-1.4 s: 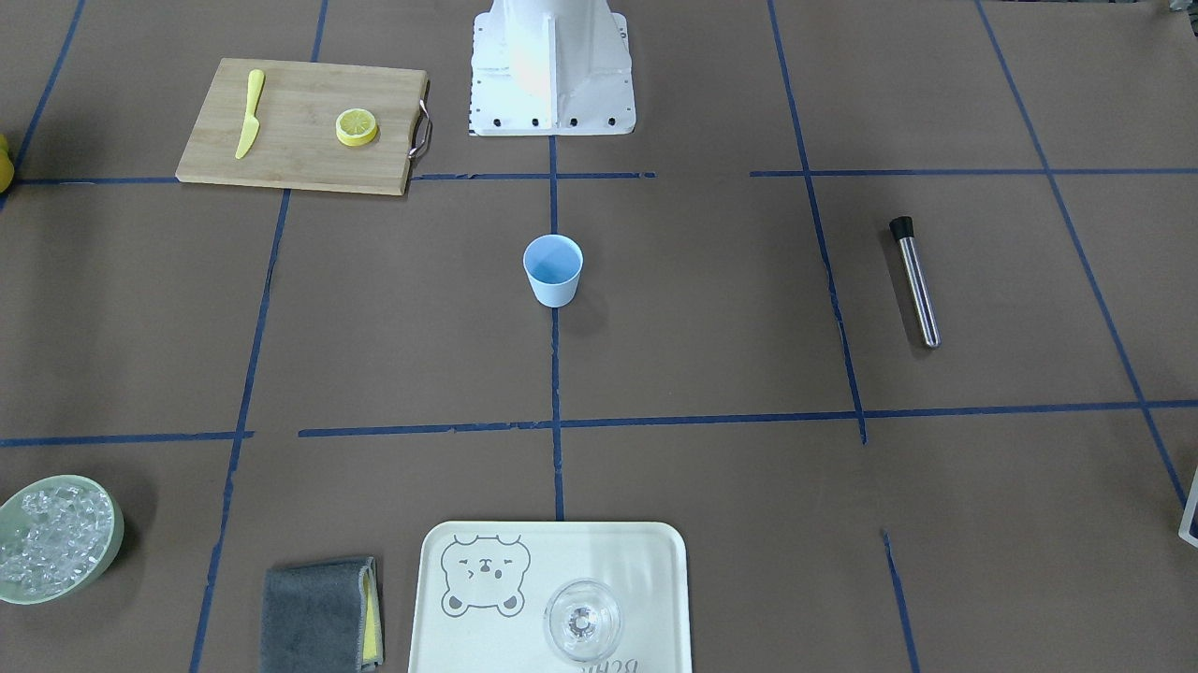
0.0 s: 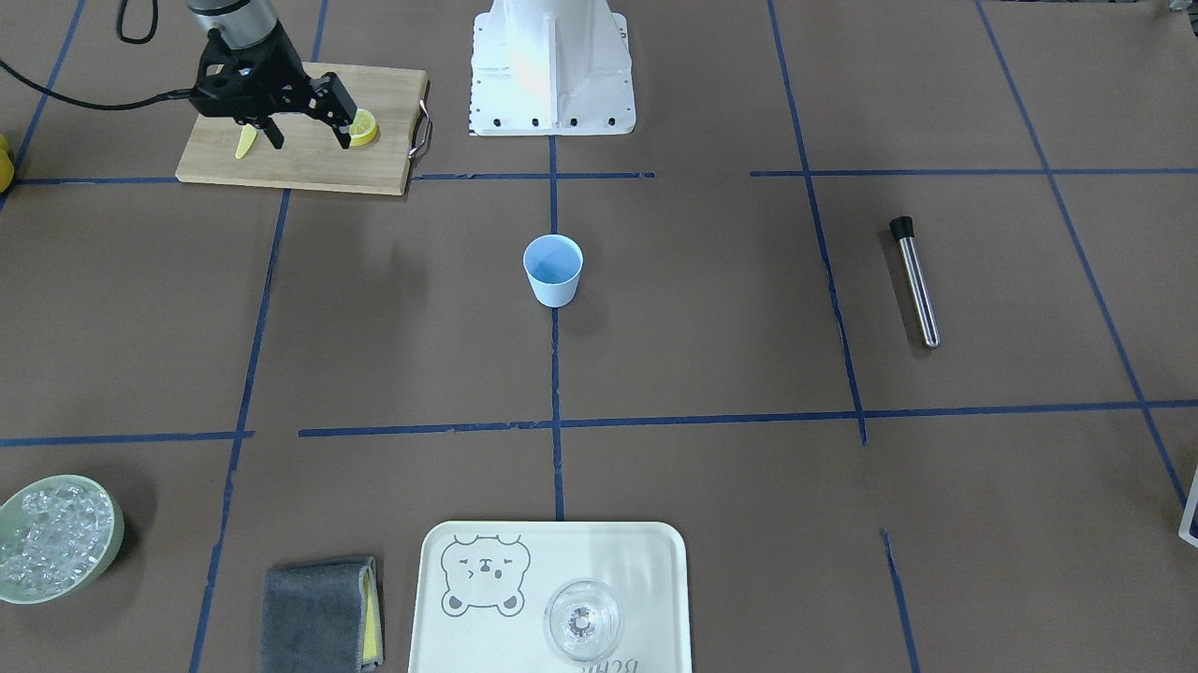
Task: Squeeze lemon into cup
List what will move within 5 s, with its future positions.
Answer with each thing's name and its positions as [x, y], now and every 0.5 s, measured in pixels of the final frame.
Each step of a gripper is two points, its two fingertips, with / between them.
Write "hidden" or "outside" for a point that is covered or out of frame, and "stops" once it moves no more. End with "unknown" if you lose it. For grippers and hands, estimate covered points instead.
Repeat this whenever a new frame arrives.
lemon slice: [356, 125] [356, 125] [356, 125] [356, 125] [356, 125] [355, 124] [353, 120] [350, 117] [360, 116] [377, 121] [452, 182]
robot's right gripper: [341, 146]/[280, 145] [390, 152]/[333, 148] [388, 148]/[333, 143] [382, 139]/[327, 132] [380, 131]/[324, 124] [381, 127]/[330, 121] [376, 126]/[341, 122] [371, 121]/[338, 118] [365, 115]/[332, 112] [398, 126]/[365, 124] [474, 185]/[440, 181]

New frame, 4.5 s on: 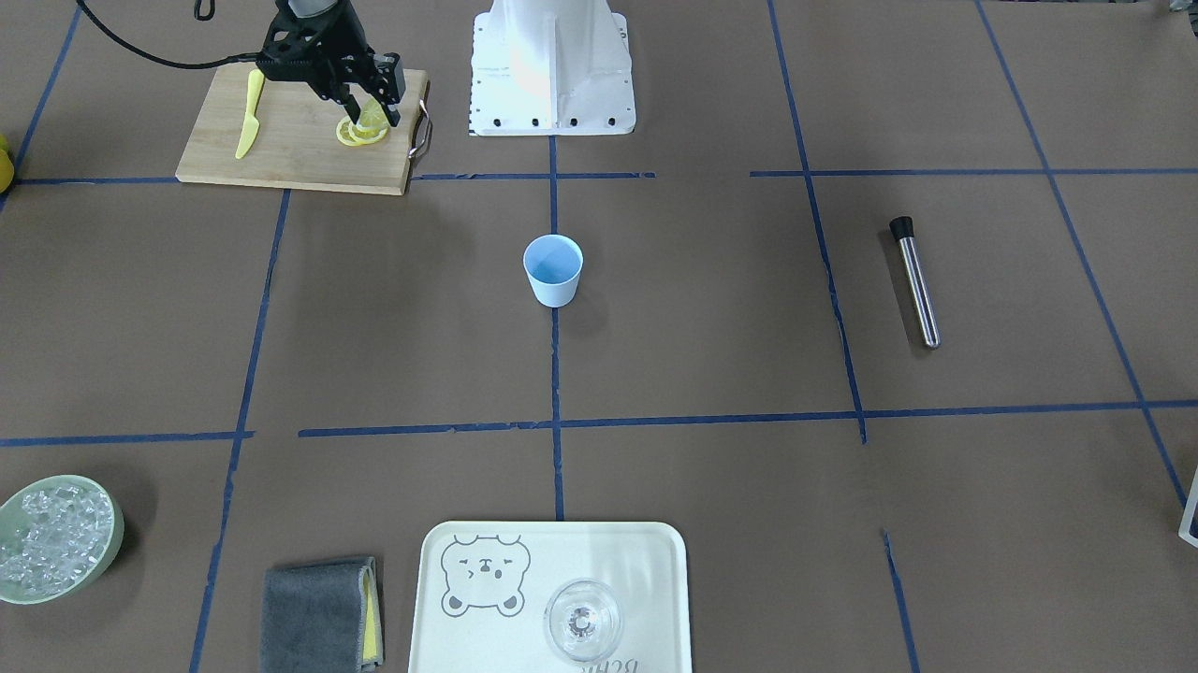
lemon slice: [371, 116] [446, 177] [509, 227] [543, 249] [550, 260] [552, 269] [554, 278] stops
robot's left gripper: outside outside outside outside outside outside/[1189, 217] [1097, 293]/[1037, 284] [986, 307]/[930, 305] [960, 315]/[907, 314] [951, 319]/[904, 317] [931, 321]/[913, 320]
robot's right gripper: [392, 123]/[359, 121] [467, 178]/[433, 174] [540, 243]/[503, 236] [568, 263]/[530, 255] [568, 262]/[525, 252] [556, 246]/[504, 235] [423, 230]/[362, 221] [310, 249]/[243, 241] [299, 251]/[231, 243] stops

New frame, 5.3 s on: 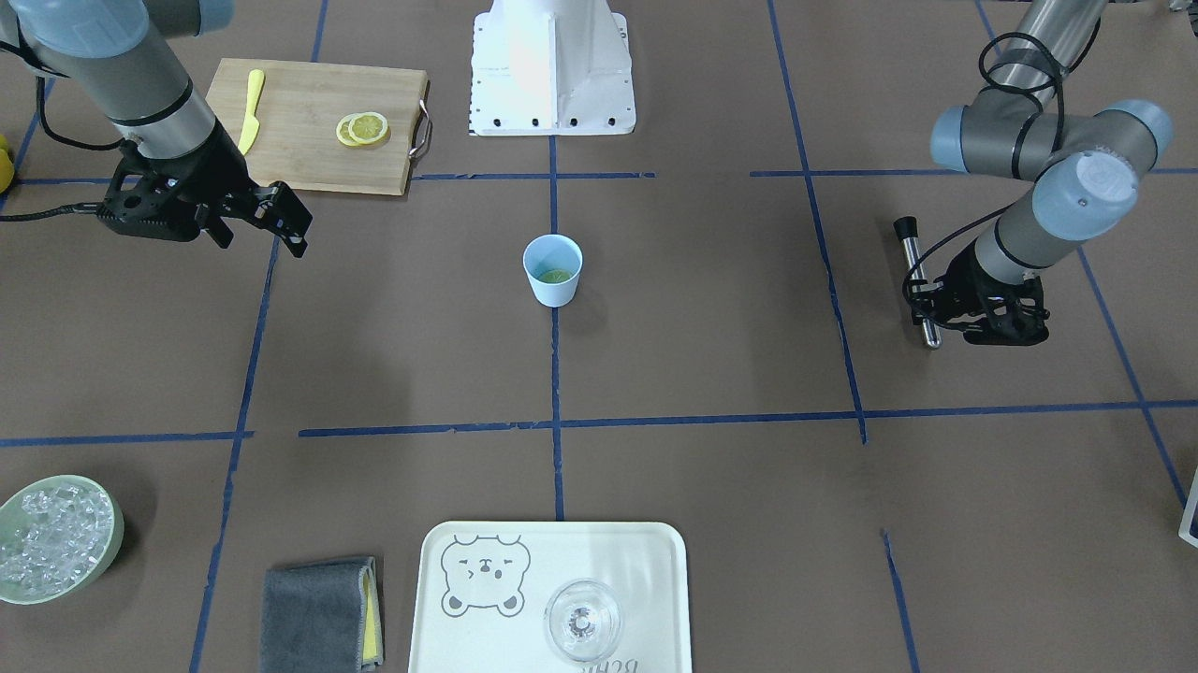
steel muddler with black tip: [917, 282] [784, 238] [650, 193] [564, 197] [536, 217] [541, 233] [546, 250] [537, 232] [526, 213] [523, 200] [590, 247]
robot's left gripper: [915, 314]/[897, 312] [812, 276]/[792, 267] [625, 204]/[606, 186] [550, 199]/[528, 179] [546, 216]/[524, 202] [548, 233]/[526, 221] [548, 245]/[527, 234] [545, 247]/[525, 237] [531, 221]/[510, 210] [521, 181]/[498, 169] [586, 228]/[561, 219]
robot's right gripper: [299, 248]/[232, 240] [289, 247]/[221, 238] [257, 254]/[189, 242] [228, 256]/[158, 245] [219, 256]/[149, 244] stops

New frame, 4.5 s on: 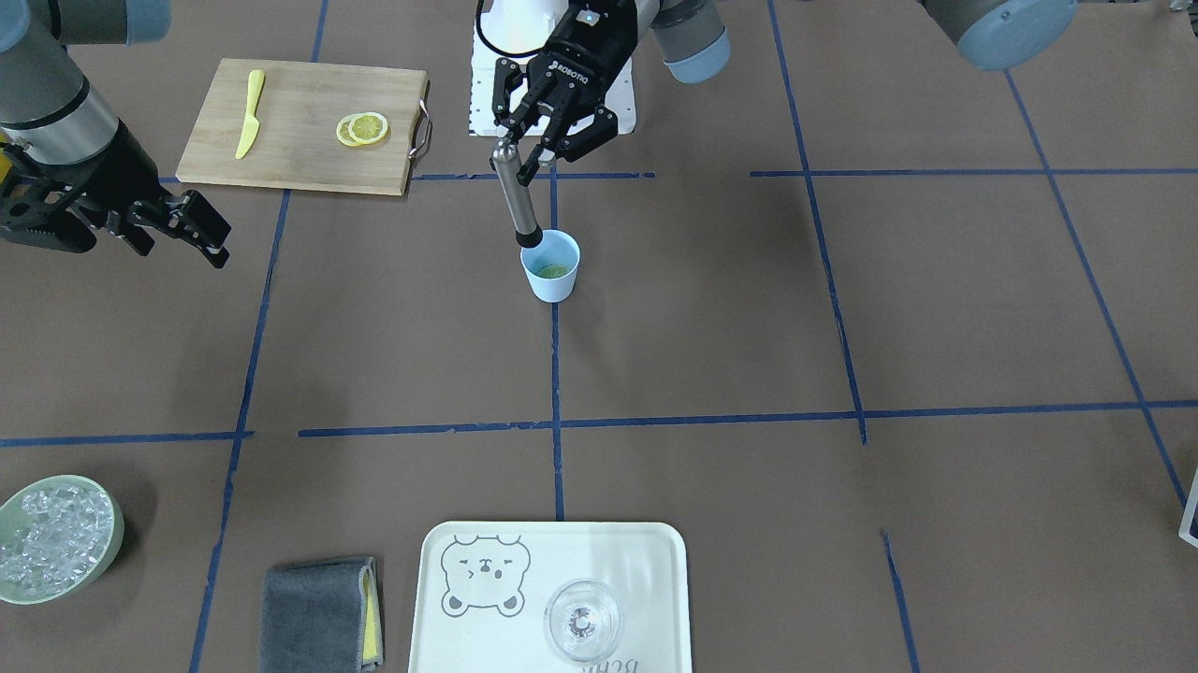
steel muddler with black tip: [517, 196] [584, 243] [652, 289] [765, 324] [899, 354] [963, 303] [979, 293] [970, 293] [956, 291] stops
robot's left gripper: [518, 181]/[495, 168] [579, 222]/[554, 213] [649, 285]/[624, 275] [759, 340]/[736, 330] [902, 360]/[879, 355] [992, 335]/[972, 335] [1005, 334]/[985, 336] [990, 333]/[971, 333] [968, 330]/[948, 329] [965, 334]/[946, 334] [977, 334]/[934, 334]

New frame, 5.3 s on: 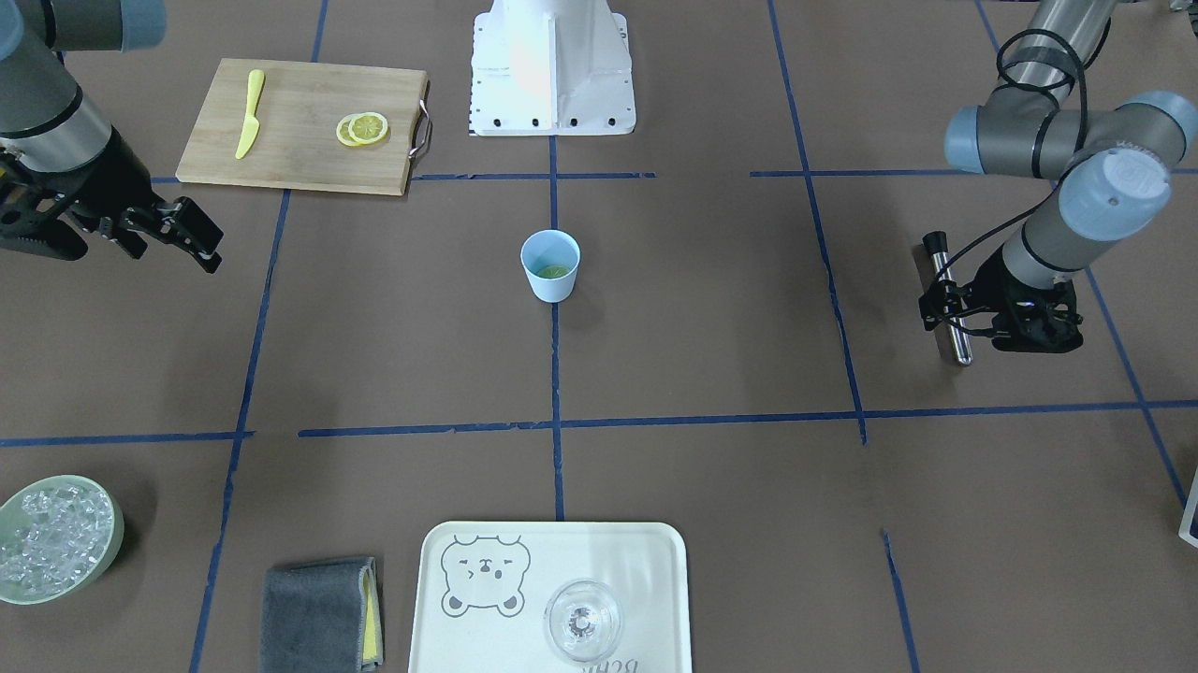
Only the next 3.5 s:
robot's left gripper: [995, 325]/[931, 320] [1175, 301]/[1102, 285] outside outside outside outside stops
robot's right gripper: [205, 266]/[135, 253] [78, 289]/[3, 284] outside outside outside outside outside outside

